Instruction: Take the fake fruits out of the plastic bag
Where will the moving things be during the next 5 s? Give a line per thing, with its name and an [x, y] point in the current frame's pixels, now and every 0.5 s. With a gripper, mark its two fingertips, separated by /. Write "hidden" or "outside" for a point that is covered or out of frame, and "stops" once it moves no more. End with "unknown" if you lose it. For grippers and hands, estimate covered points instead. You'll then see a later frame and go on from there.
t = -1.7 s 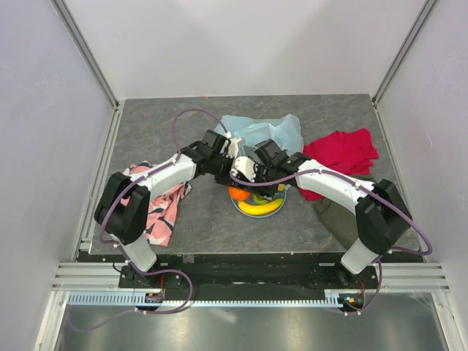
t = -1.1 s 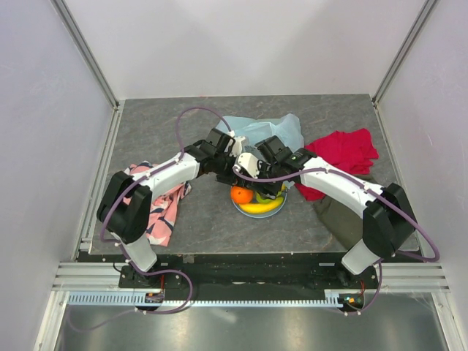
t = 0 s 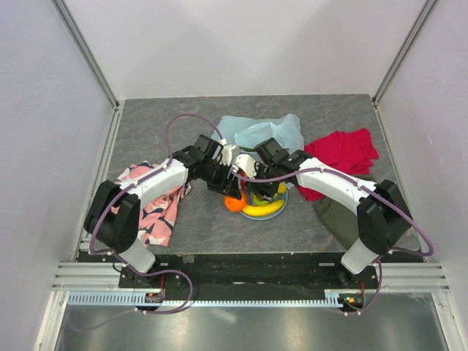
orange: [235, 201] [236, 207] [212, 230] [186, 249] [190, 254] [197, 255] [194, 255] [226, 222] [248, 209] [254, 209] [256, 206]
light blue plastic bag: [259, 139] [258, 140] [258, 140] [252, 147] stops
blue plate: [262, 195] [262, 199] [262, 201] [261, 202] [261, 202] [261, 202] [263, 204] [268, 206] [280, 210] [282, 211] [284, 208]
yellow banana: [263, 209] [264, 213] [262, 216] [262, 216] [262, 216] [262, 216] [264, 218] [268, 221] [280, 225] [282, 224] [283, 220]
green pear: [262, 197] [261, 202] [263, 204] [264, 204] [265, 204] [265, 204] [269, 205] [278, 207] [293, 210] [300, 208] [297, 205]
red apple: [249, 181] [249, 184] [249, 185] [249, 186] [249, 185] [249, 185] [249, 188] [254, 192] [266, 198] [270, 198] [270, 196]
yellow mango: [276, 185] [277, 189] [278, 190] [278, 190] [278, 190] [278, 190] [279, 191] hidden hidden hidden [295, 189]
robot's left gripper: [229, 194]/[240, 197] [230, 197]/[242, 201] [228, 202]/[241, 207] [192, 204]/[198, 225] [179, 235]/[179, 256] [199, 240]/[198, 259] [200, 249]/[200, 259] [234, 207]/[236, 220] [252, 200]/[259, 211] [256, 200]/[265, 211] [258, 196]/[268, 207]
robot's right gripper: [259, 199]/[263, 187] [256, 202]/[260, 191] [259, 206]/[262, 195] [261, 205]/[264, 194] [259, 203]/[263, 193] [261, 204]/[265, 193] [265, 206]/[269, 195] [271, 207]/[275, 196] [286, 209]/[292, 200] [290, 207]/[297, 198] [288, 203]/[294, 194]

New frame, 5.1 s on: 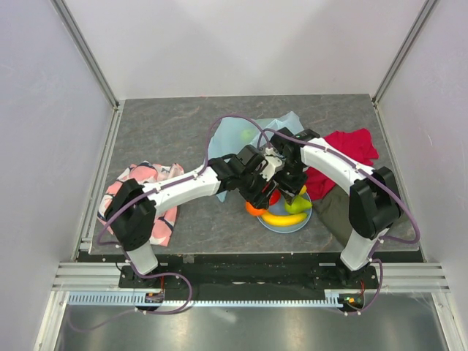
orange: [256, 205] [267, 210] [279, 216] hidden hidden hidden [279, 199] [279, 198] [277, 198] stops
blue plate: [284, 208] [284, 208] [285, 208] [285, 207] [286, 206] [285, 204] [283, 201] [281, 197] stops
yellow banana: [283, 219] [284, 220] [284, 219] [285, 218] [285, 219] [285, 215] [283, 212] [280, 211] [277, 211] [275, 211] [274, 210]
red apple: [271, 195] [270, 194] [268, 191] [269, 191] [269, 190] [270, 189] [270, 186] [270, 183] hidden hidden hidden
robot's left gripper: [258, 196]/[268, 207] [265, 198]/[273, 212] [282, 205]/[284, 223] [287, 206]/[287, 224] [281, 202]/[280, 220] [281, 200]/[281, 217] [284, 196]/[284, 213] [280, 186]/[282, 203] [275, 185]/[278, 210] [260, 172]/[267, 198] [214, 162]/[231, 180]
robot's right gripper: [288, 203]/[294, 195] [279, 200]/[280, 197] [278, 202]/[284, 191] [280, 205]/[288, 190] [287, 205]/[291, 197] [286, 196]/[290, 188] [291, 195]/[296, 187] [291, 198]/[297, 191] [290, 199]/[295, 191] [281, 193]/[293, 177] [275, 179]/[286, 162]

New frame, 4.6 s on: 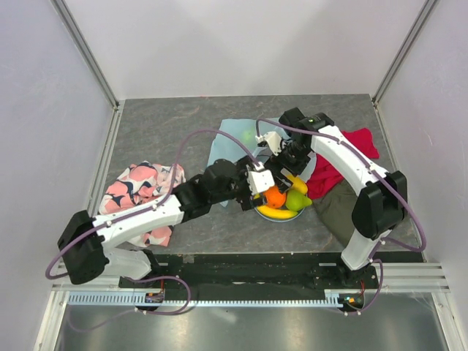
green apple: [248, 136] [248, 137] [248, 138] [249, 138] [249, 138] [249, 138] [249, 139] [249, 143] [250, 147] [248, 153] [248, 151]
robot's left gripper: [255, 168]/[264, 194] [215, 168]/[231, 186] [214, 191]/[230, 205] [222, 174]/[222, 174] [217, 166]/[232, 184] [226, 176]/[240, 193] [223, 178]/[223, 178] [222, 157]/[222, 157] [226, 150]/[226, 150] [215, 180]/[215, 180] [215, 180]/[215, 180]
robot's right gripper: [281, 192]/[292, 176] [274, 176]/[285, 159] [270, 161]/[281, 146] [260, 149]/[275, 136] [255, 147]/[270, 135] [253, 146]/[269, 135] [254, 145]/[270, 133] [258, 149]/[273, 136] [260, 155]/[273, 145] [247, 166]/[263, 155] [238, 156]/[255, 145]

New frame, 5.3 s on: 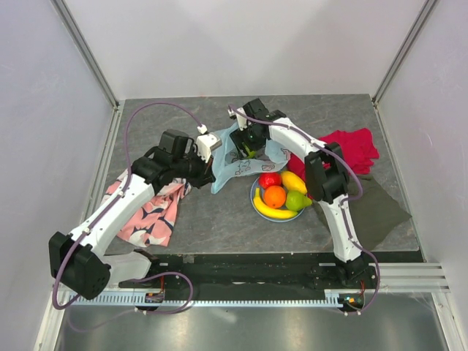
green apple: [247, 151] [254, 163] [266, 170] [281, 176] [289, 179] stops
light blue plastic bag: [249, 154] [254, 146] [254, 142] [252, 139] [252, 138] [252, 139] [252, 139] [252, 142] [254, 144] stops
green grapes: hidden [252, 134] [253, 133] [255, 133] [255, 132] [255, 132] [255, 132] [260, 134] stops
robot's left gripper: [215, 179]/[215, 179] [218, 158]/[218, 158] [217, 143]/[217, 143] [213, 143]/[213, 143] [213, 143]/[213, 143] [216, 143]/[216, 143] [219, 137]/[219, 137] [219, 149]/[219, 149] [217, 157]/[217, 157] [215, 168]/[215, 168] [216, 169]/[216, 169]
robot's right gripper: [242, 157]/[255, 147] [252, 162]/[259, 145] [280, 199]/[284, 180] [289, 190]/[295, 174] [288, 191]/[295, 173] [285, 181]/[294, 163] [284, 158]/[293, 137] [252, 142]/[257, 131] [257, 139]/[263, 134] [255, 136]/[261, 132] [275, 135]/[288, 126]

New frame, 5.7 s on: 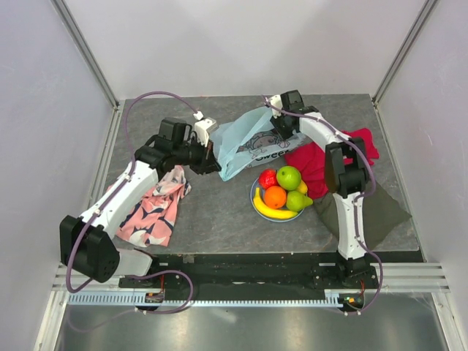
robot's left gripper: [221, 168]/[221, 168] [223, 164]/[223, 164] [223, 164]/[223, 164] [224, 166]/[224, 166] [225, 164]/[225, 164] [227, 163]/[227, 163] [230, 165]/[230, 165] [235, 146]/[235, 146] [243, 145]/[243, 145] [234, 151]/[234, 151] [231, 150]/[231, 150]
robot's right gripper: [281, 137]/[285, 135] [278, 134]/[283, 130] [271, 131]/[287, 122] [275, 128]/[279, 126] [278, 118]/[284, 113] [269, 122]/[282, 114] [265, 123]/[280, 115] [269, 116]/[276, 111] [259, 134]/[265, 131] [261, 127]/[264, 124] [259, 150]/[262, 148]

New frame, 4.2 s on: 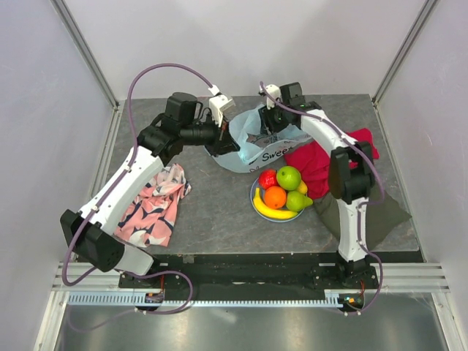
light blue plastic bag: [260, 142] [258, 142] [257, 141] [255, 137] [252, 134] [252, 136] [253, 139] [251, 141] [251, 143] stops
robot's left gripper: [240, 148]/[240, 148] [233, 151]/[233, 151] [230, 152]/[230, 152] [232, 158]/[232, 158] [232, 163]/[232, 163] [231, 164]/[231, 164] [231, 151]/[231, 151] [220, 94]/[236, 108] [252, 119]/[262, 124] [246, 127]/[260, 132] [247, 130]/[261, 132]
robot's right gripper: [261, 132]/[269, 127] [257, 144]/[259, 142] [256, 137]/[265, 133] [253, 126]/[270, 118] [255, 123]/[267, 118] [258, 128]/[266, 124] [261, 133]/[267, 128] stops

